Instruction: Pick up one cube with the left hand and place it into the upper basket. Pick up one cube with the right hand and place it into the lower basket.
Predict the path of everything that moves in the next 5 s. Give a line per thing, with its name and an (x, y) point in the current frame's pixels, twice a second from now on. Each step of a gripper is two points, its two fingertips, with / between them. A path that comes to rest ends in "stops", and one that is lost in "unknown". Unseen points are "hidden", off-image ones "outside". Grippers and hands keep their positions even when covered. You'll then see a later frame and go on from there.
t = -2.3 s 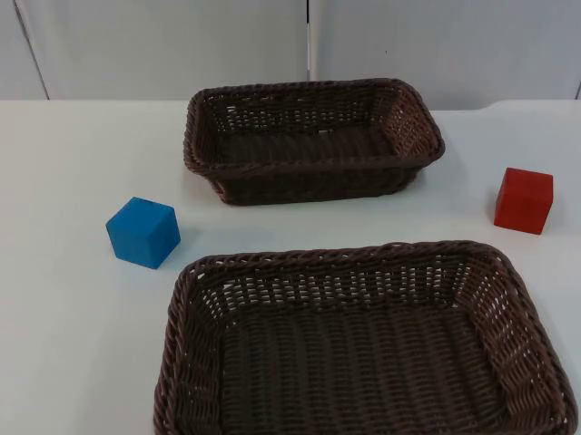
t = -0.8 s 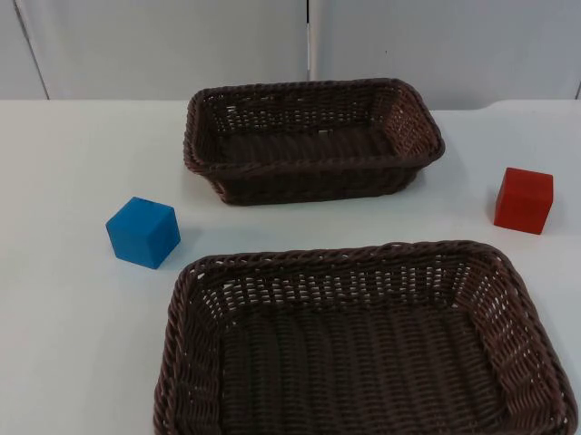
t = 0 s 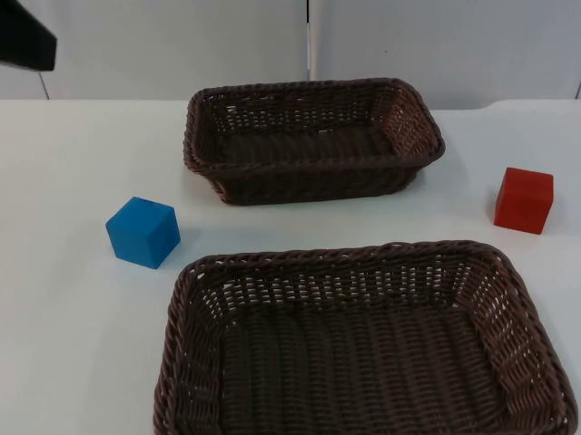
blue cube: (143, 232) (143, 232) (143, 232) (143, 232) (143, 232) (143, 232) (141, 232) (133, 210) (111, 103) (93, 16) (93, 17)
robot's left gripper: outside/(35, 54) (55, 73)/(139, 73) (75, 116)/(150, 122) (91, 184)/(160, 192) (99, 213)/(166, 221) (111, 230)/(175, 236) (118, 233)/(171, 237) (130, 217)/(166, 219) (114, 91)/(155, 90) (94, 19)/(138, 16) (93, 24)/(138, 19)

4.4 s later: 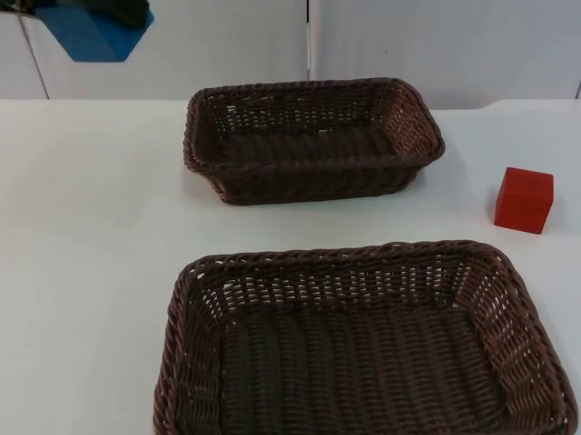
blue cube: (93, 16) (93, 17) (93, 18) (96, 8) (141, 6) (198, 22) (246, 46) (259, 82) (263, 114) (265, 122) (267, 130)
robot's left gripper: (94, 22)/(139, 19) (94, 23)/(139, 19) (93, 25)/(138, 19) (87, 9)/(133, 2) (128, 9)/(170, 3) (224, 13)/(261, 12) (248, 37)/(282, 36) (256, 73)/(287, 74) (255, 104)/(285, 107) (259, 121)/(289, 124) (260, 122)/(290, 125)

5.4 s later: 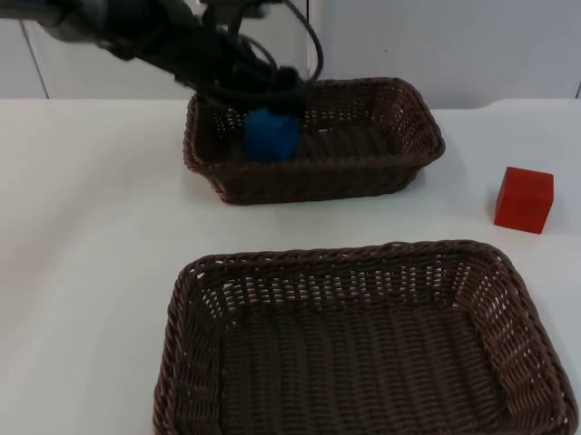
robot's left gripper: (254, 98)/(298, 103) outside outside outside outside outside outside outside outside outside outside

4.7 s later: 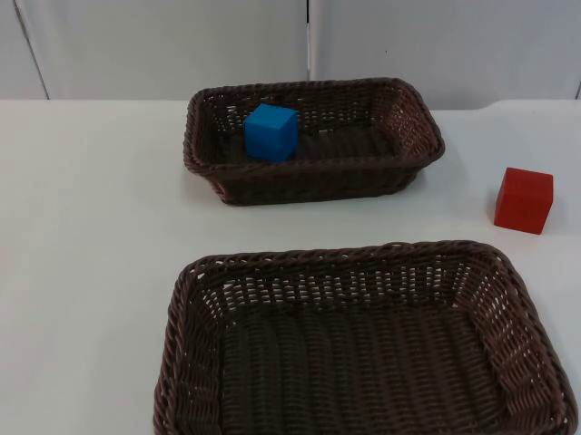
robot's right gripper: outside outside outside outside outside outside outside outside outside (532, 147)/(578, 120) (491, 201)/(525, 167)

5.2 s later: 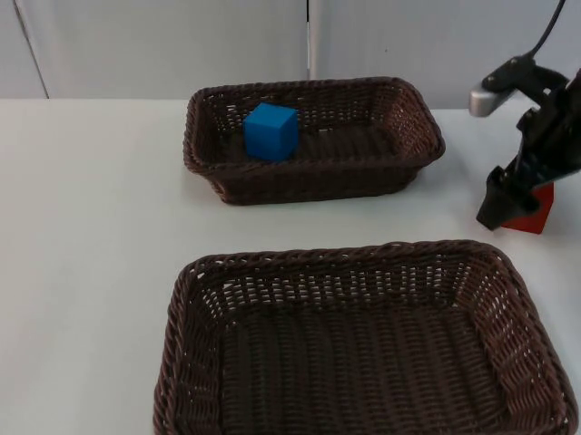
red cube: (524, 200) (524, 200) (542, 138) (560, 75) (578, 13) (567, 32) (556, 51) (438, 83) (350, 157) (363, 243) (362, 286)
robot's right gripper: (489, 216)/(522, 181) (492, 224)/(522, 189) (502, 213)/(518, 193) (528, 94)/(552, 74) (559, 11)/outside (556, 25)/outside (521, 55)/(551, 43) (394, 99)/(418, 78) (310, 174)/(332, 142) (331, 277)/(351, 240) (325, 286)/(347, 249)

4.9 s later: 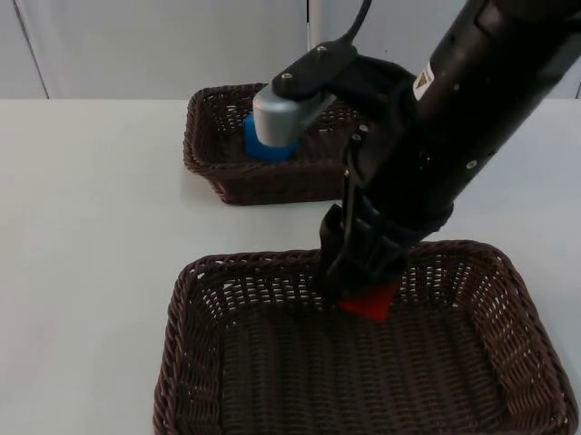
red cube: (364, 279) (354, 314) (353, 347) (350, 349) (347, 350) stops
robot's right gripper: (327, 287)/(349, 250) (318, 319)/(341, 284) (319, 353)/(341, 318) (319, 360)/(342, 324) (314, 354)/(342, 312) (303, 237)/(337, 196) (314, 121)/(355, 83) (361, 55)/(404, 17) (471, 52)/(512, 4) outside outside

